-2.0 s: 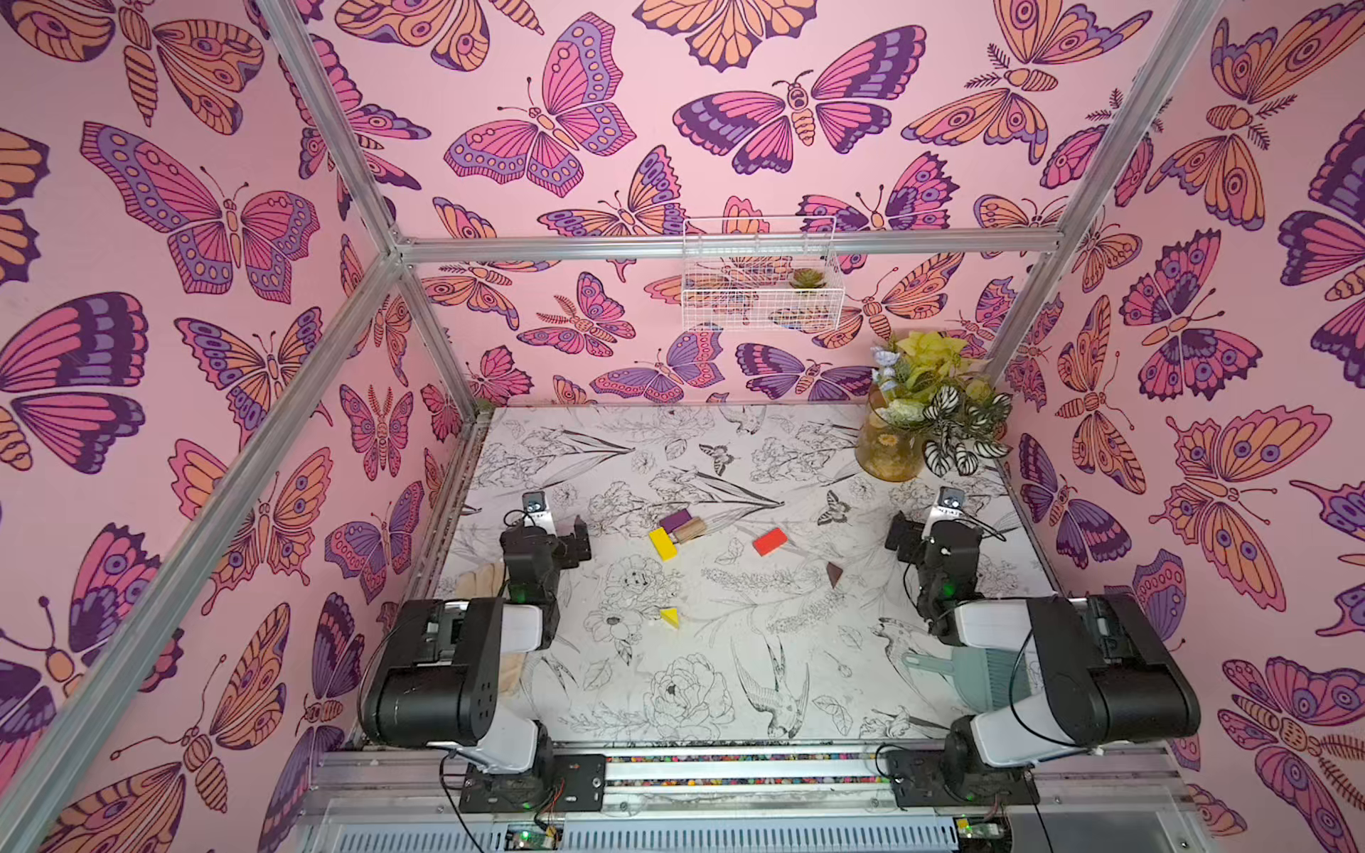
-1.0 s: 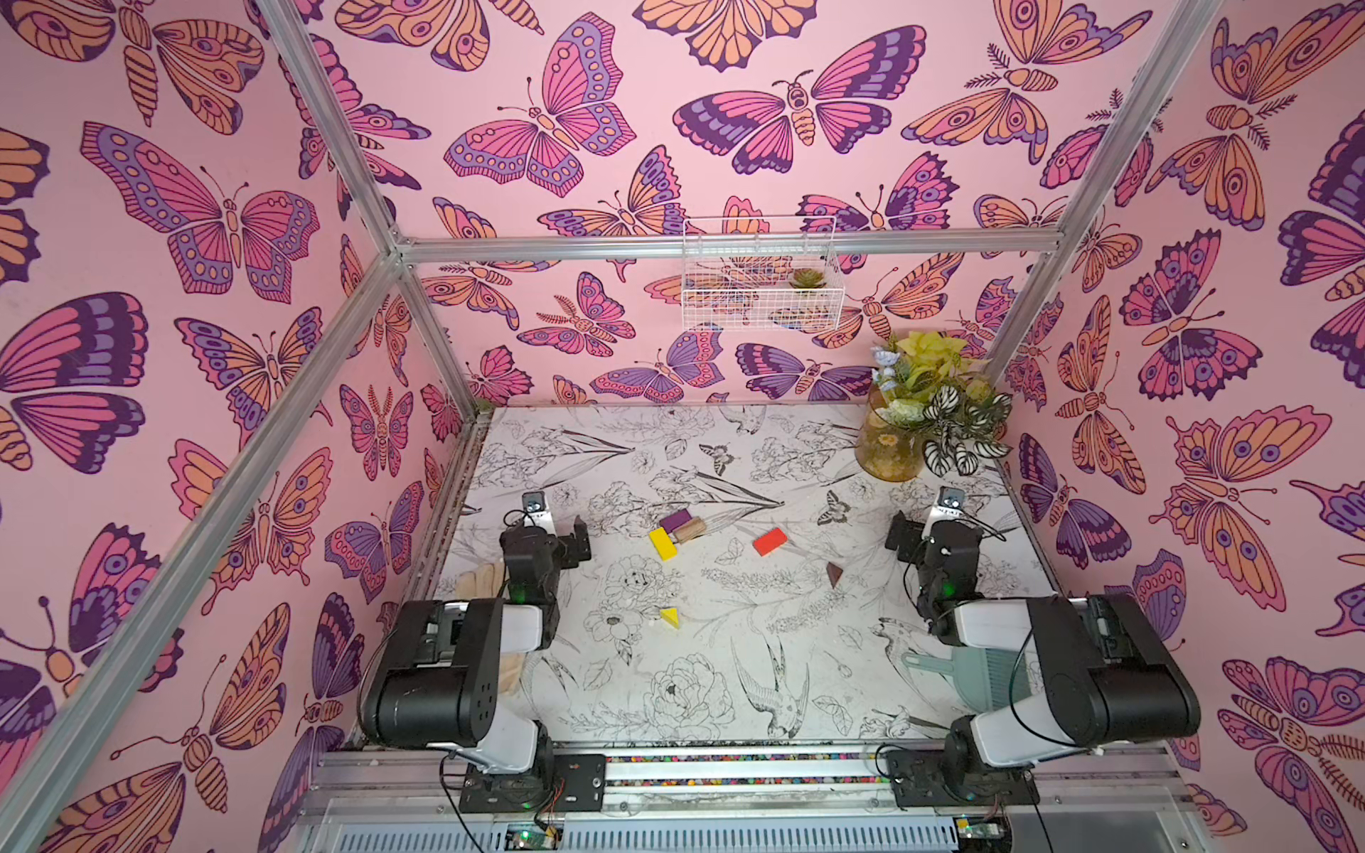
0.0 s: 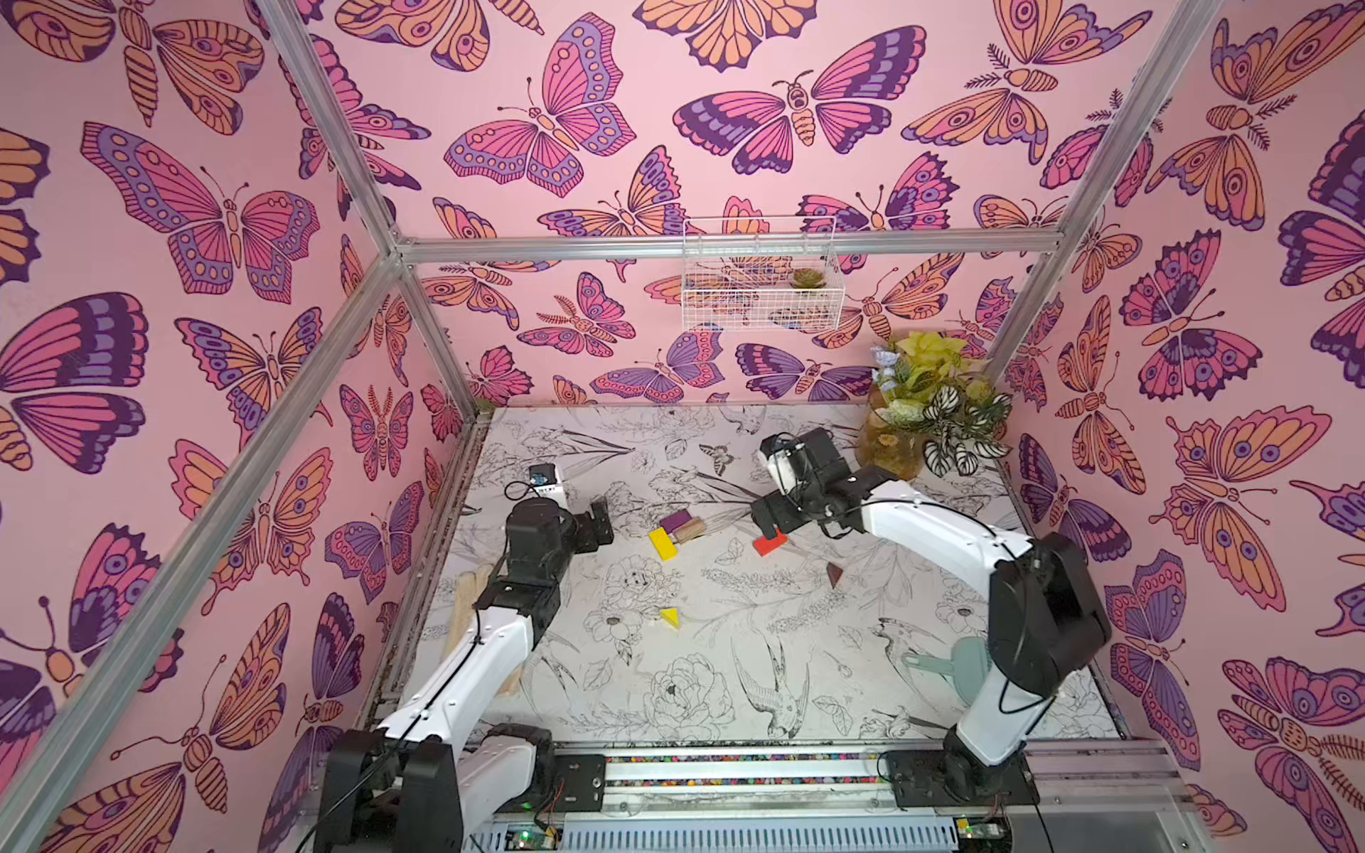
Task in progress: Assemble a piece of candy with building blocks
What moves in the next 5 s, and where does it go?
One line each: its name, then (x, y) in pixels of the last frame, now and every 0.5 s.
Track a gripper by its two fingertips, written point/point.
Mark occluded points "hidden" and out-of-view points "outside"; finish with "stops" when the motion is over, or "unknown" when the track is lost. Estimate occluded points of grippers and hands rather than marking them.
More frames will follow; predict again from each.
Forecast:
robot's right gripper: (753, 518)/(794, 497) (751, 544)/(789, 519) (750, 553)/(784, 531) (756, 548)/(782, 535) (760, 526)/(788, 523) (756, 517)/(784, 520) (756, 518)/(784, 519) (758, 522)/(787, 522) (758, 520)/(793, 519) (692, 500)/(728, 490) (674, 520)/(706, 506)

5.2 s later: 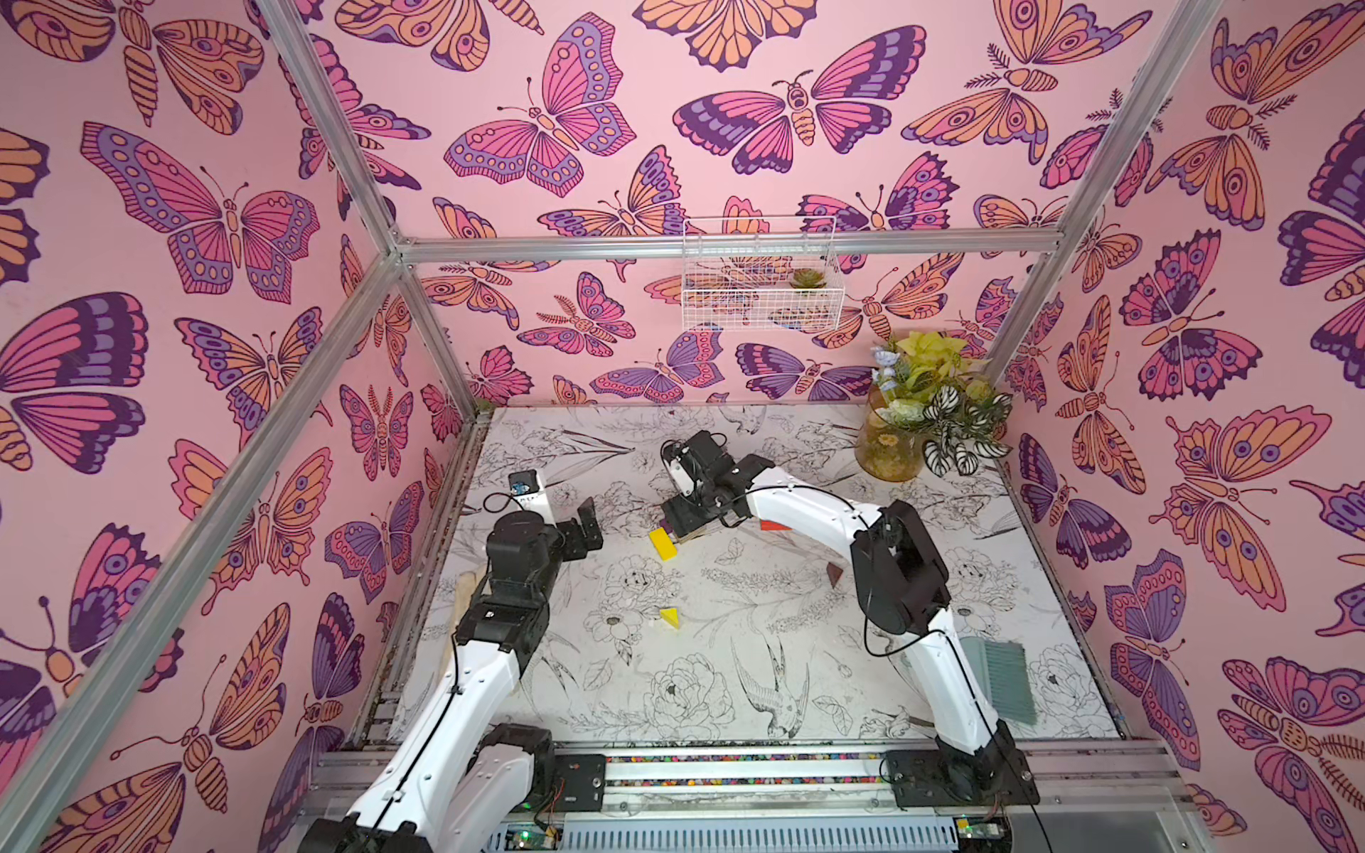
robot's right gripper: (667, 522)/(698, 505) (674, 537)/(705, 518) (676, 540)/(704, 522) (679, 540)/(702, 525) (705, 533)/(732, 521) (748, 551)/(778, 551) (759, 554)/(788, 555) (766, 550)/(795, 550) stops

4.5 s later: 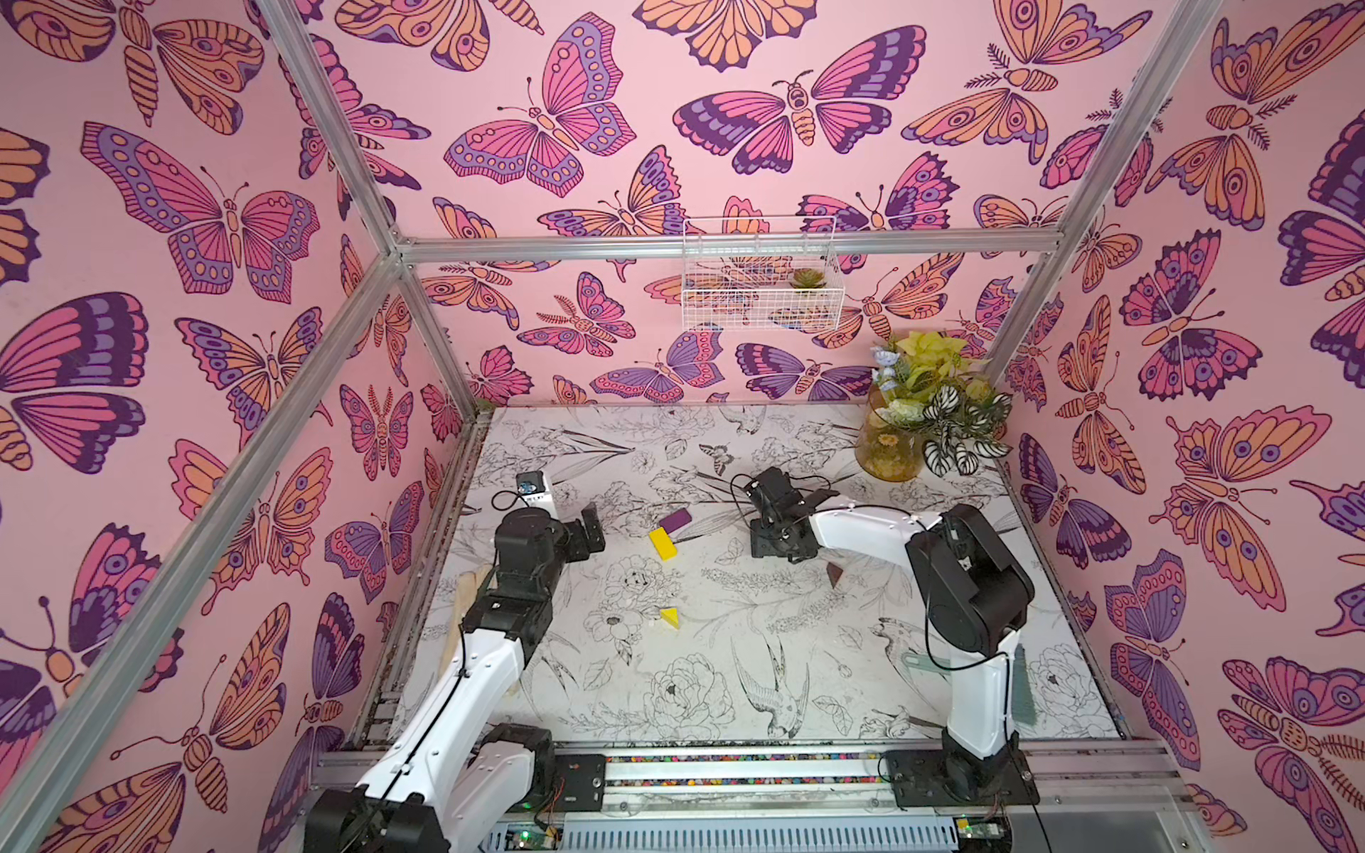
robot's right gripper: (759, 544)/(793, 544) (761, 544)/(791, 544) (763, 543)/(793, 542) (762, 542)/(791, 541) (761, 541)/(791, 541) (760, 539)/(790, 538) (761, 536)/(790, 535) (760, 536)/(794, 535) (750, 515)/(786, 511) (674, 508)/(708, 499) (650, 512)/(682, 499)

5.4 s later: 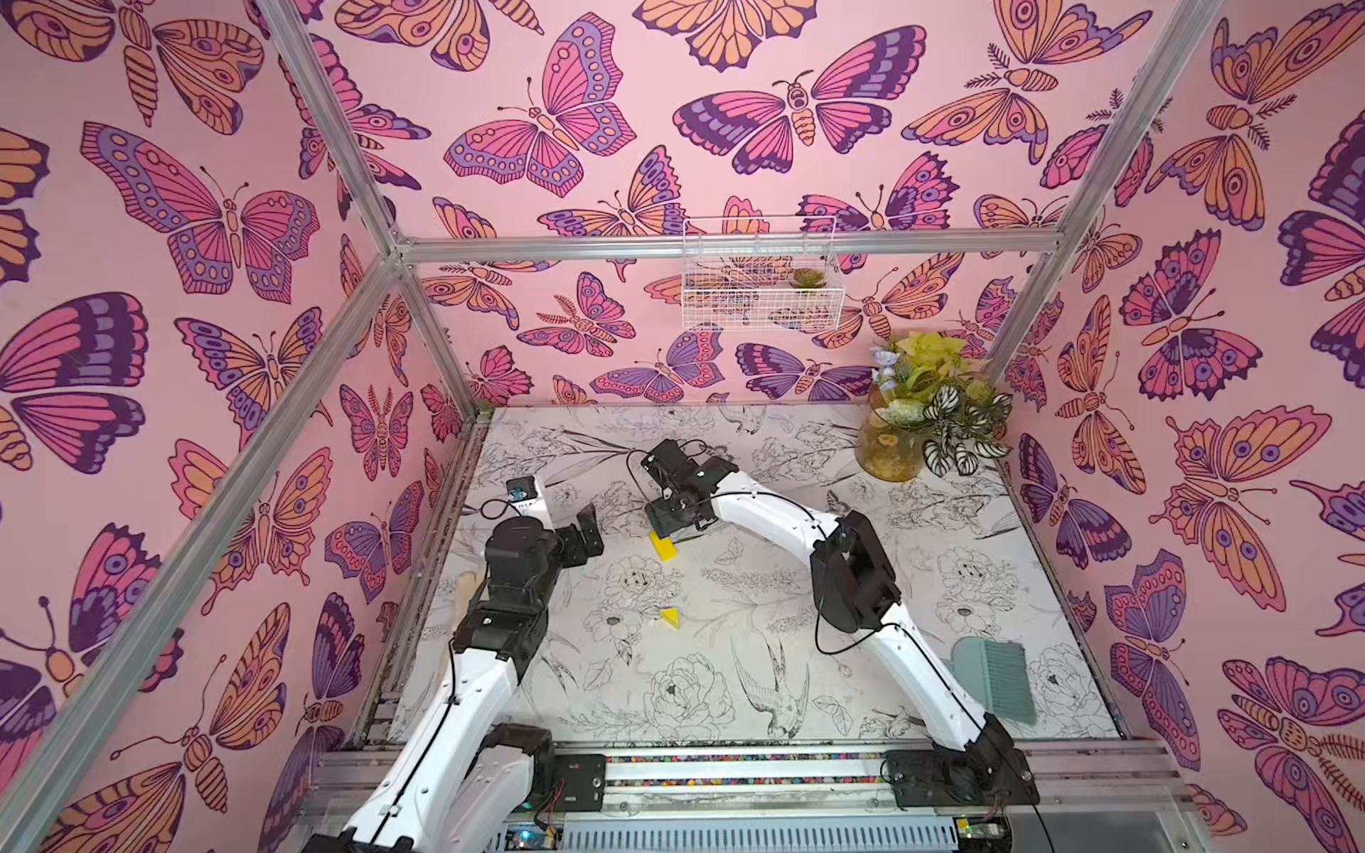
robot's right gripper: (656, 524)/(687, 509) (657, 528)/(687, 513) (661, 529)/(688, 516) (681, 525)/(707, 513) (791, 491)/(821, 490) (800, 519)/(828, 519) (798, 519)/(826, 519) (795, 514)/(827, 513) (717, 494)/(749, 484) (656, 536)/(682, 518) (643, 561)/(667, 541)

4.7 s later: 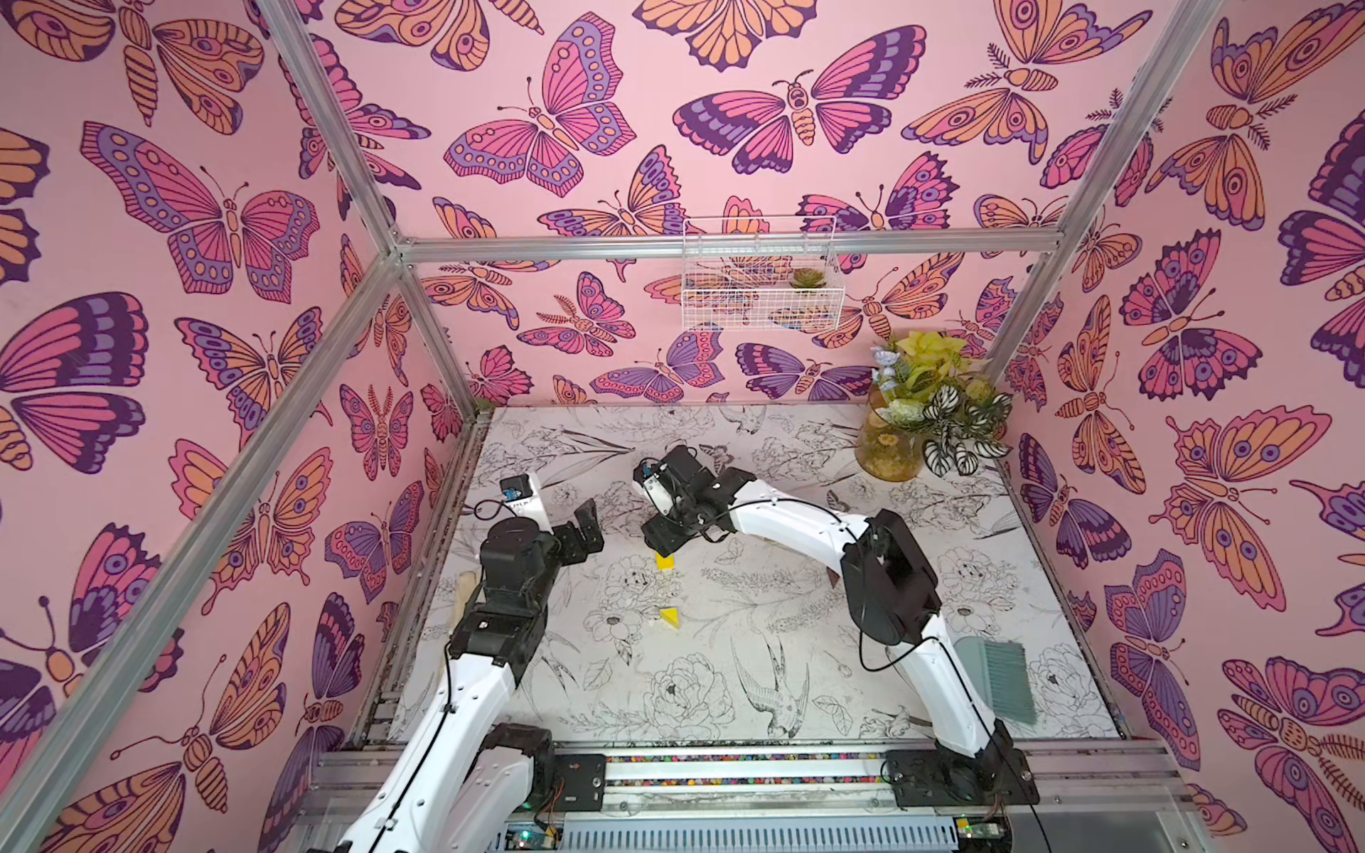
yellow rectangular block: (663, 552) (665, 551) (666, 550) (668, 550) (668, 550) (672, 550) (687, 557) (710, 569) (732, 584) (732, 577) (732, 572)
robot's left gripper: (537, 514)/(592, 502) (537, 516)/(592, 504) (539, 518)/(593, 506) (535, 514)/(584, 503) (563, 513)/(568, 512) stops
robot's right gripper: (646, 543)/(670, 524) (651, 562)/(674, 543) (688, 567)/(709, 548) (666, 538)/(690, 531) (637, 513)/(650, 511) (637, 541)/(643, 539) (645, 552)/(650, 551) (689, 572)/(694, 570) (697, 593)/(698, 592) (721, 604)/(721, 604) (739, 585)/(750, 581)

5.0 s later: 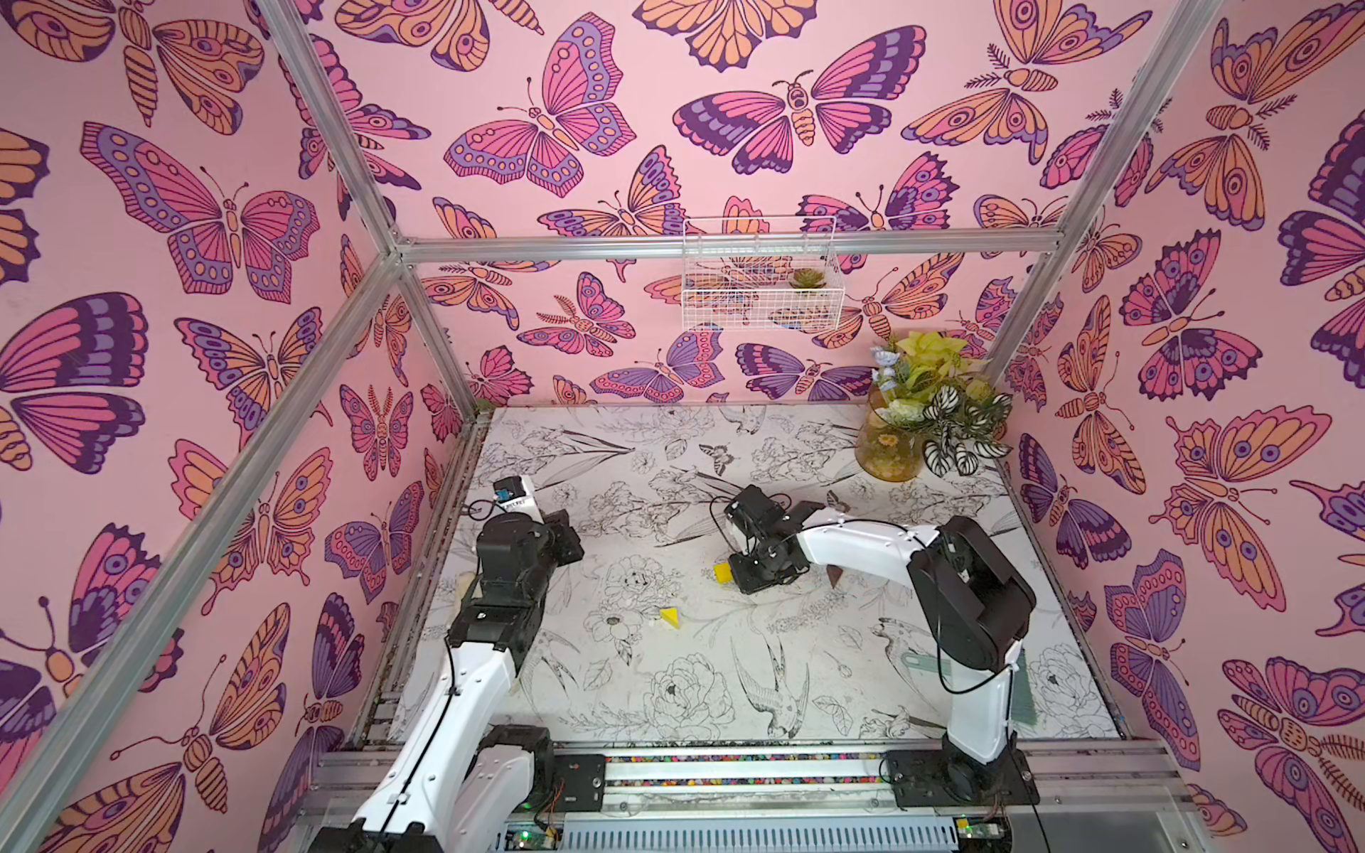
yellow rectangular block: (732, 572) hidden hidden hidden (541, 660) (540, 661) (542, 661) (543, 661) (543, 660) (581, 621) (666, 557)
robot's left gripper: (561, 514)/(566, 513) (550, 519)/(580, 509) (545, 521)/(584, 508) (545, 522)/(585, 509) (543, 523)/(583, 509) (533, 549)/(544, 542) (547, 650)/(568, 631) (505, 668)/(513, 657) (522, 674)/(528, 665) (563, 629)/(567, 622) (659, 550)/(664, 545)
robot's right gripper: (741, 584)/(749, 582) (724, 574)/(753, 564) (713, 579)/(747, 566) (718, 570)/(743, 560) (708, 567)/(738, 554) (685, 558)/(717, 541) (733, 534)/(766, 524) (742, 533)/(772, 524) (742, 535)/(771, 526) stops

